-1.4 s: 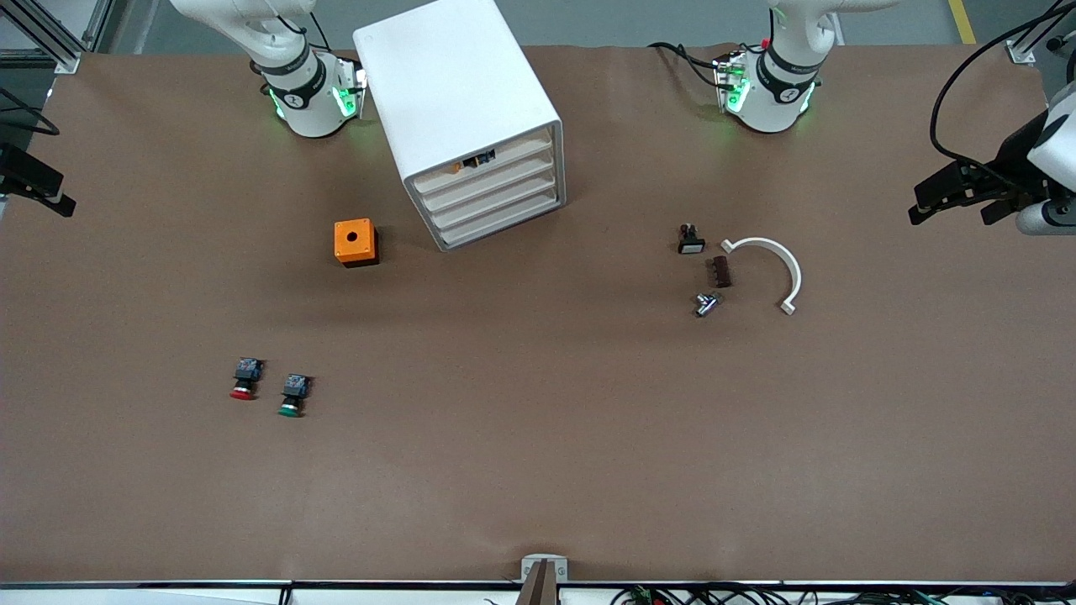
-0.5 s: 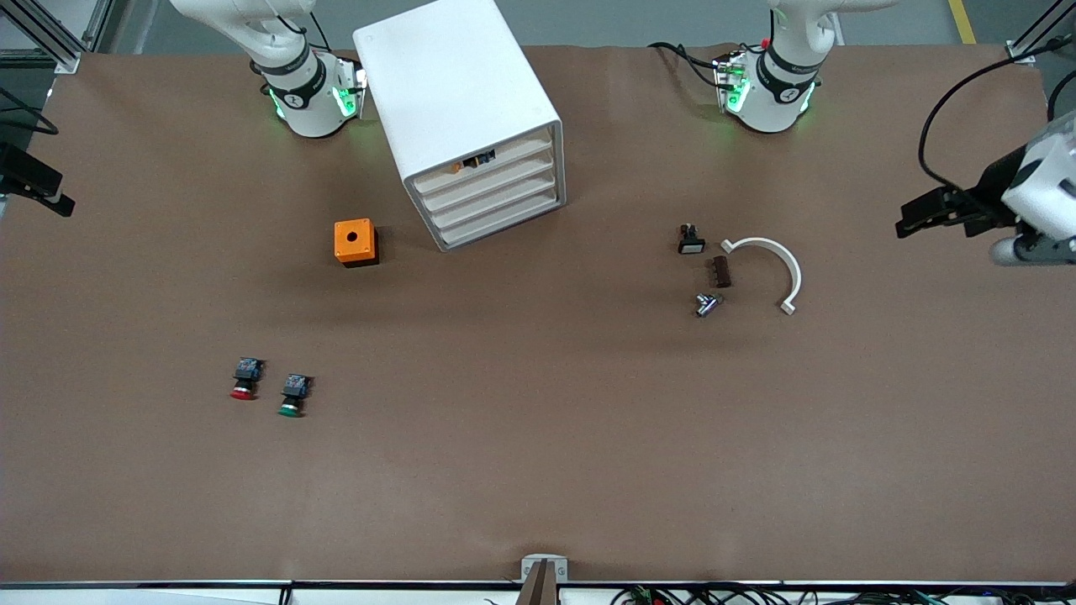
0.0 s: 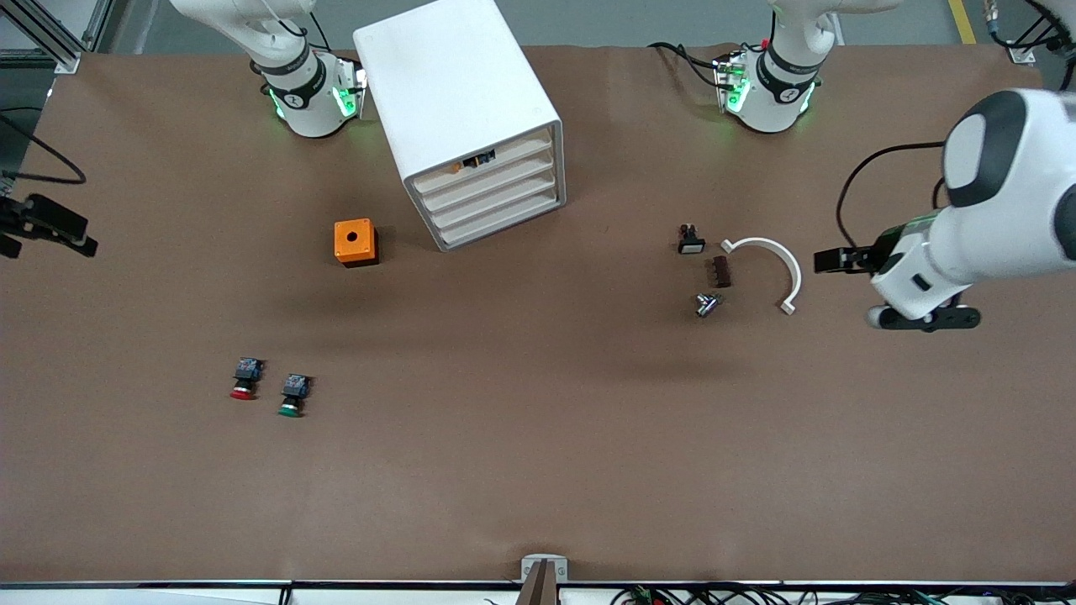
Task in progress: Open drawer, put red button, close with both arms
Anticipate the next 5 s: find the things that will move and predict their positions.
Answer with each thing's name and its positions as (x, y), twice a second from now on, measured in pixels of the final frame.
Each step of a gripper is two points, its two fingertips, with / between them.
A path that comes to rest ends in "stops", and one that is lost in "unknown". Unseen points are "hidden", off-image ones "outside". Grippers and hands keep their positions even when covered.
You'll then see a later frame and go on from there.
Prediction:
red push button: (245, 378) (245, 378) (245, 378) (245, 378) (245, 378) (245, 378) (248, 377) (255, 366) (262, 343) (291, 311) (337, 275)
white drawer: (469, 128) (469, 128) (469, 128) (469, 128) (469, 128) (469, 128) (469, 128) (469, 128) (477, 147) (489, 173) (500, 195)
robot's left gripper: (817, 267)/(873, 266) (717, 274)/(761, 247) (629, 285)/(646, 236) (575, 260)/(578, 221) (540, 221)/(542, 186) (529, 193)/(530, 166) (522, 165)/(522, 151) (523, 160)/(523, 157) (530, 174)/(530, 171) (547, 215)/(547, 211) (557, 229)/(557, 223)
robot's right gripper: (21, 253)/(93, 252) (89, 310)/(151, 309) (151, 360)/(204, 360) (203, 372)/(246, 372) (219, 374)/(258, 377) (236, 369)/(266, 372) (245, 370)/(262, 372) (258, 351)/(275, 357) (261, 326)/(278, 335) (278, 291)/(297, 305) (335, 252)/(354, 268)

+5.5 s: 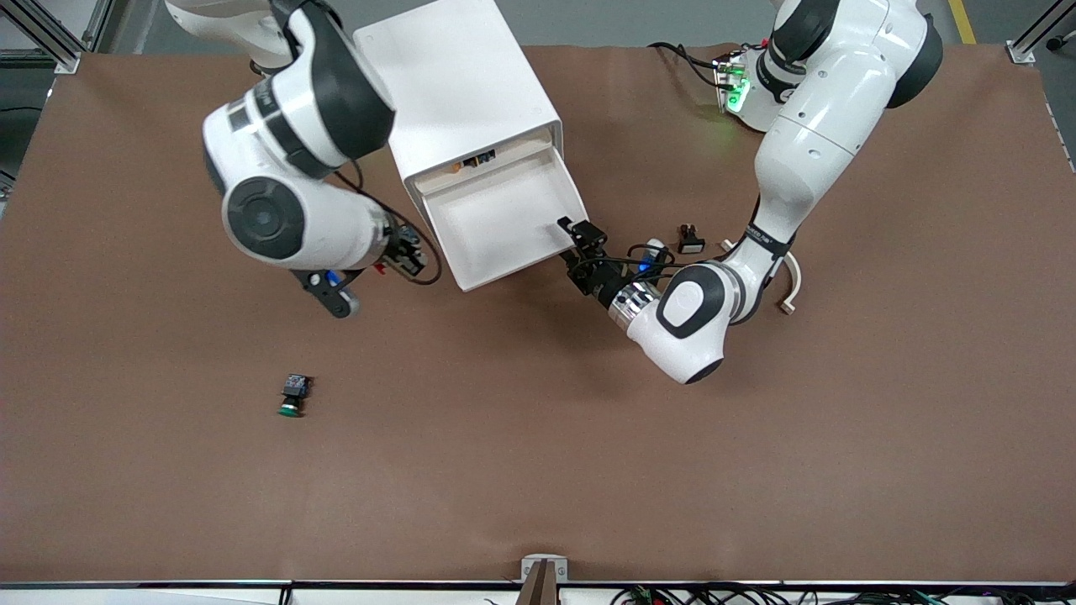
red push button: (393, 257) (452, 251) (497, 248) (513, 247) (517, 247) (517, 247) (518, 247) (518, 247) (510, 232) (496, 203) (488, 188)
white drawer: (503, 202) (503, 202) (503, 202) (503, 202) (503, 202) (503, 202) (503, 202) (503, 202) (497, 188) (484, 161) (475, 141)
robot's left gripper: (557, 245)/(560, 221) (559, 272)/(577, 232) (568, 294)/(595, 253) (581, 329)/(610, 291) (584, 348)/(618, 316) (575, 353)/(614, 325) (547, 332)/(590, 310) (521, 295)/(565, 276) (510, 265)/(553, 248) (497, 239)/(537, 220) (488, 223)/(527, 200)
robot's right gripper: (400, 230)/(417, 248) (464, 225)/(478, 244) (506, 235)/(516, 253) (523, 229)/(533, 247) (503, 220)/(526, 261) (383, 251)/(416, 290) (253, 269)/(302, 293) (139, 258)/(195, 269) (55, 241)/(121, 241) (43, 228)/(113, 227) (44, 227)/(113, 226)

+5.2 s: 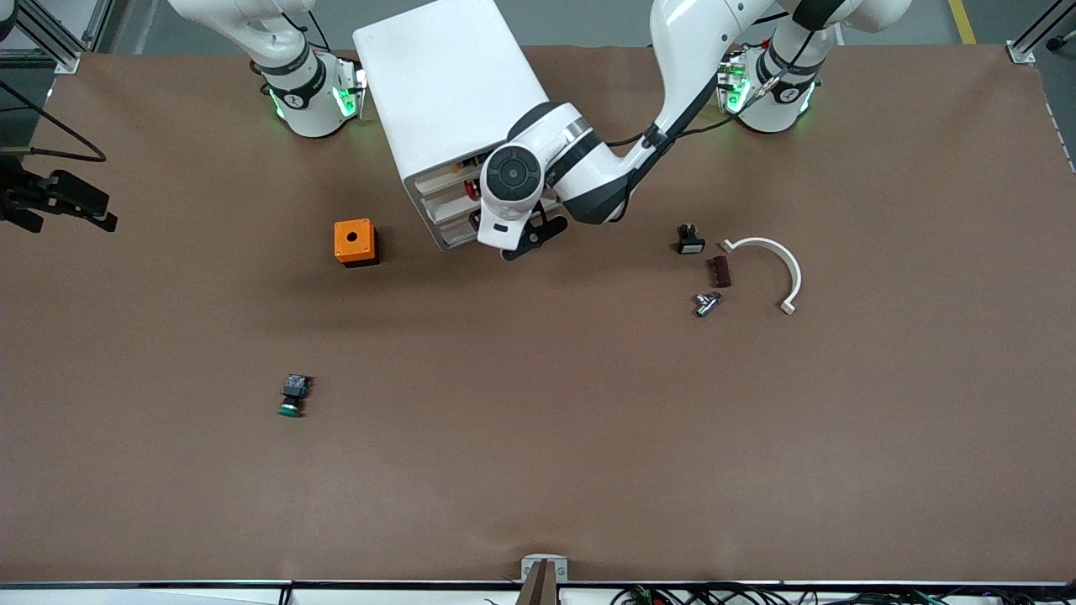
robot's left gripper: (486, 219)/(525, 196) (483, 213)/(521, 189) (481, 211)/(517, 186) (490, 237)/(526, 210) (561, 292)/(602, 261) (671, 264)/(724, 239) (803, 212)/(867, 205) (886, 176)/(951, 177) (899, 227)/(966, 227) (906, 229)/(974, 230) (912, 217)/(982, 218)

